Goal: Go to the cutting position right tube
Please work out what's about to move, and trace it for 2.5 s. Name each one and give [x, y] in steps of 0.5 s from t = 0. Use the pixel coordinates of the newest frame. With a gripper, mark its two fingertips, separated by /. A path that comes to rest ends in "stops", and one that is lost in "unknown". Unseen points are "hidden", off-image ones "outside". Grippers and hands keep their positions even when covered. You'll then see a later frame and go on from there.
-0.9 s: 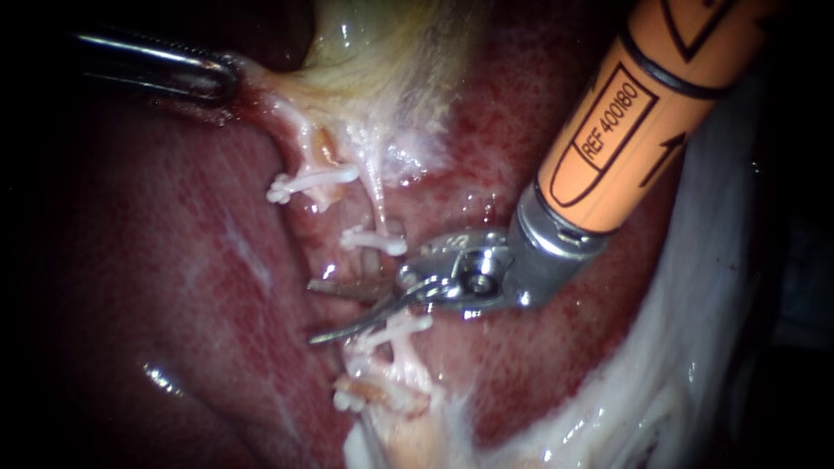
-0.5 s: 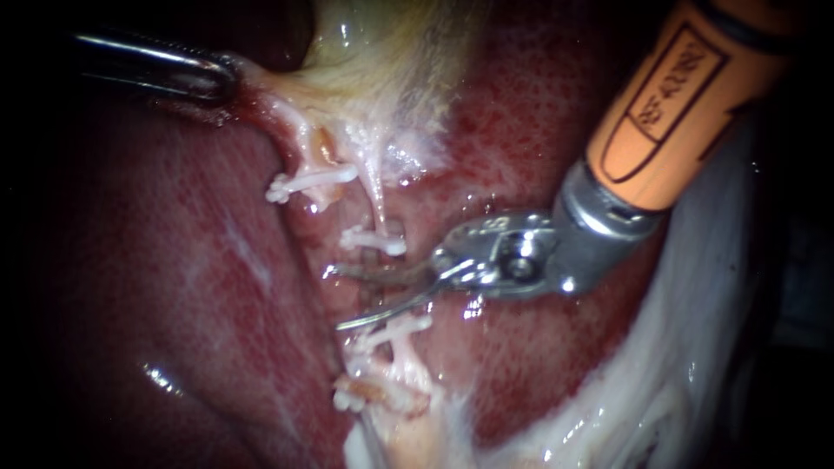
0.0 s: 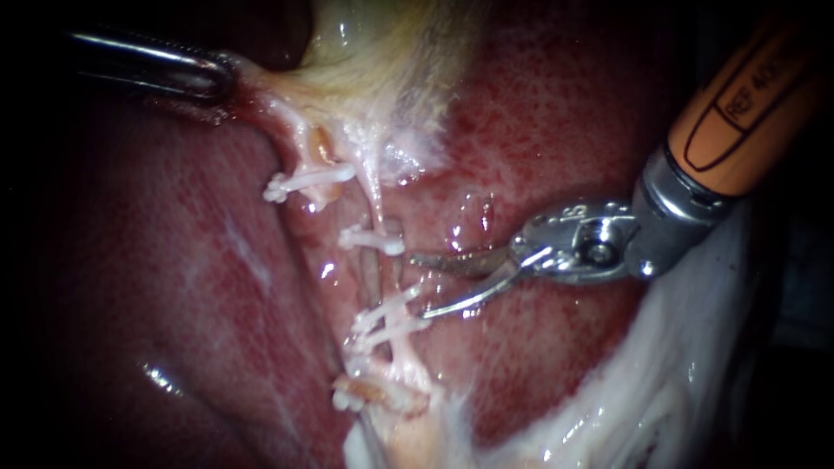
right gripper: [407, 259]/[422, 315] [396, 261]/[394, 310] [380, 263]/[367, 306] [340, 270]/[347, 305] [304, 270]/[319, 304] [290, 276]/[309, 314]

